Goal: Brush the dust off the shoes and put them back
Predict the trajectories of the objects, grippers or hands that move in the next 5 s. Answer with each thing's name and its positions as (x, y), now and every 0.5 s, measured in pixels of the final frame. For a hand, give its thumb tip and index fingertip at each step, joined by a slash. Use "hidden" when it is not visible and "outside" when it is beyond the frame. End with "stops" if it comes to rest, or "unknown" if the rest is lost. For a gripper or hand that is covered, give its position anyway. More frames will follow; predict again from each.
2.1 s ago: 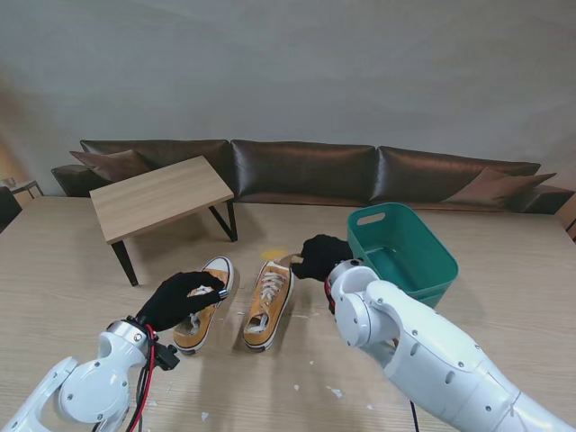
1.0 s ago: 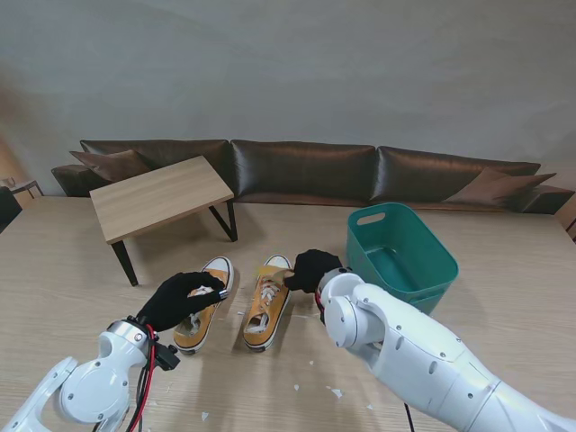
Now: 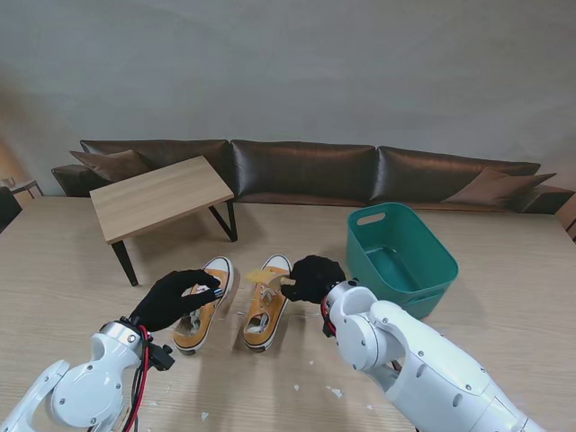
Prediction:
wooden brush: (275, 280) (259, 274) (244, 268) (229, 263) (232, 274) (220, 291) (214, 307) (220, 282) (229, 266) (227, 283) (222, 300)
left hand: (220, 292)/(219, 284) (219, 290)/(217, 283) (217, 289)/(215, 281) (215, 287)/(213, 279) (216, 289)/(214, 280) (219, 290)/(216, 281) (219, 290)/(217, 281) (217, 289)/(215, 280) (214, 286)/(211, 278) stops
right hand: (282, 289)/(290, 275) (266, 283)/(274, 270) (250, 277)/(258, 265) (235, 272)/(243, 260) (235, 283)/(243, 271) (225, 298)/(232, 285) (218, 313)/(225, 301) (225, 290)/(232, 277) (234, 274)/(242, 263) (231, 291)/(238, 280) (226, 308)/(233, 295)

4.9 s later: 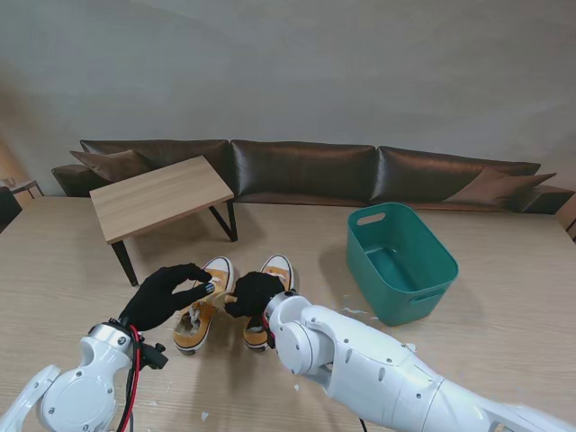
wooden brush: (222, 300) (220, 304) (248, 284) (282, 279) (311, 286) (320, 292) (323, 294) (323, 304) (321, 310) stops
left hand: (213, 287)/(210, 278) (214, 286)/(212, 278) (216, 288)/(214, 279) (219, 289)/(217, 281) (222, 291)/(220, 283) stops
right hand: (226, 307)/(233, 294) (226, 311)/(233, 298) (258, 295)/(267, 281) (294, 291)/(303, 279) (319, 297)/(328, 285) (325, 301)/(334, 290) (327, 302)/(336, 293) (326, 313)/(332, 300) (325, 321)/(331, 306) (325, 321)/(332, 305) (321, 310)/(332, 293)

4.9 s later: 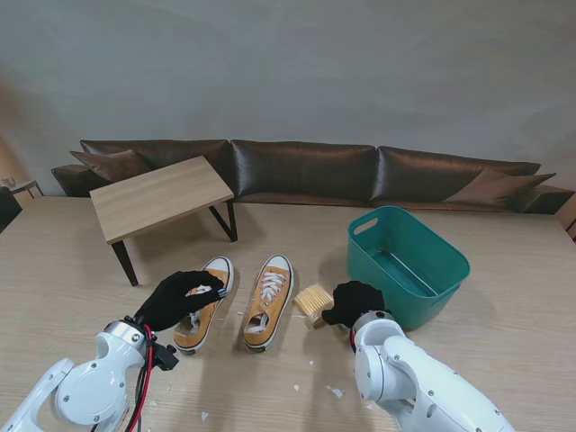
left hand: (225, 293)/(222, 285) (227, 293)/(224, 286) (231, 308)/(237, 296) (236, 323)/(250, 306) (242, 337)/(261, 317) (251, 346)/(265, 325) (257, 349)/(265, 327) (259, 349)/(264, 325) (255, 348)/(263, 322) (254, 343)/(263, 314) (257, 330)/(266, 298)
right hand: (323, 314)/(334, 296) (311, 294)/(325, 281) (309, 296)/(320, 282) (308, 298)/(315, 283) (306, 299)/(311, 284) (304, 300)/(308, 286) (301, 303)/(305, 289) (298, 306)/(302, 291) (297, 305)/(300, 290) (292, 312)/(294, 277) (281, 329)/(283, 262)

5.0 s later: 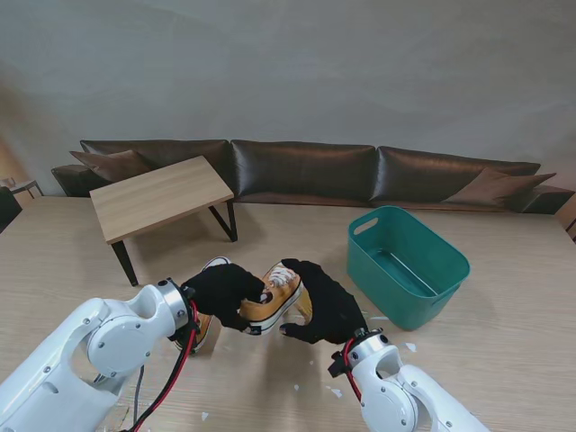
yellow canvas sneaker: (271, 298) (272, 296) (274, 294) (275, 295) (272, 294) (268, 289) (273, 273) (276, 264) (273, 272) (268, 279) (262, 286)
left hand: (257, 330)/(266, 298) (262, 325)/(270, 290) (266, 319)/(273, 283) (270, 307)/(272, 274) (260, 285)/(261, 255) (240, 272)/(247, 238) (254, 289)/(256, 248) (266, 302)/(263, 258) (272, 303)/(265, 268) (273, 306)/(263, 277) (268, 310)/(256, 282)
right hand: (281, 329)/(283, 262) (276, 327)/(281, 254) (273, 324)/(278, 259) (266, 320)/(277, 273) (255, 315)/(280, 273) (250, 307)/(281, 265) (257, 283)/(291, 248) (263, 263)/(299, 234) (267, 257)/(297, 232) (267, 260)/(292, 237) (260, 274)/(284, 251)

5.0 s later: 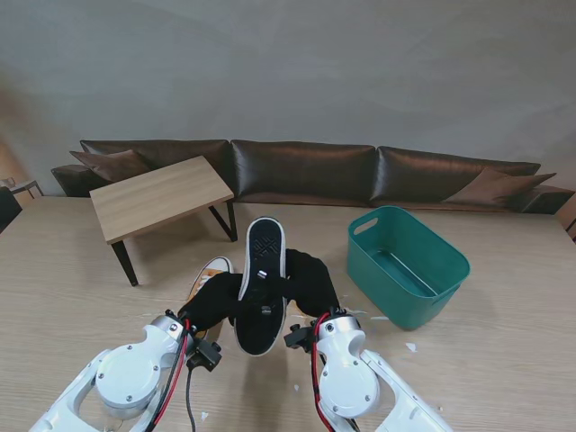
yellow canvas sneaker: (262, 286) (262, 295) (262, 303) (251, 309) (256, 308) (257, 307) (261, 307) (264, 308) (267, 307) (271, 307) (277, 306)
left hand: (268, 310)/(256, 282) (243, 291)/(238, 265) (219, 273)/(220, 249) (218, 268)/(220, 248) (213, 276)/(214, 260) (215, 279)/(216, 265) (216, 278)/(218, 266) (217, 278)/(219, 268) stops
right hand: (260, 274)/(284, 251) (256, 284)/(280, 260) (253, 293)/(275, 269) (239, 293)/(262, 270) (246, 288)/(268, 268) (249, 286)/(271, 265) (254, 284)/(274, 260) (258, 282)/(277, 256) (262, 279)/(280, 252) (265, 277)/(282, 249) (265, 274)/(284, 247)

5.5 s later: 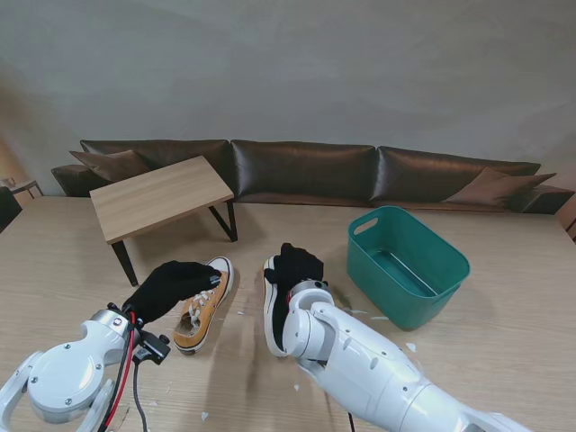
left hand: (219, 280)/(220, 273) (219, 281)/(221, 274) (219, 280)/(221, 274) (220, 282)/(221, 277) (216, 298)/(214, 291) (205, 316)/(200, 306) (175, 345)/(189, 320) (179, 351)/(191, 325) (184, 356)/(192, 329) stops
right hand: (265, 272)/(285, 245) (263, 272)/(284, 246) (262, 270)/(283, 243) (262, 261)/(280, 240) (274, 278)/(287, 255) (287, 293)/(294, 270) (288, 293)/(294, 271) (288, 294)/(294, 272) (288, 294)/(294, 272) (283, 295)/(289, 271) (277, 296)/(283, 271)

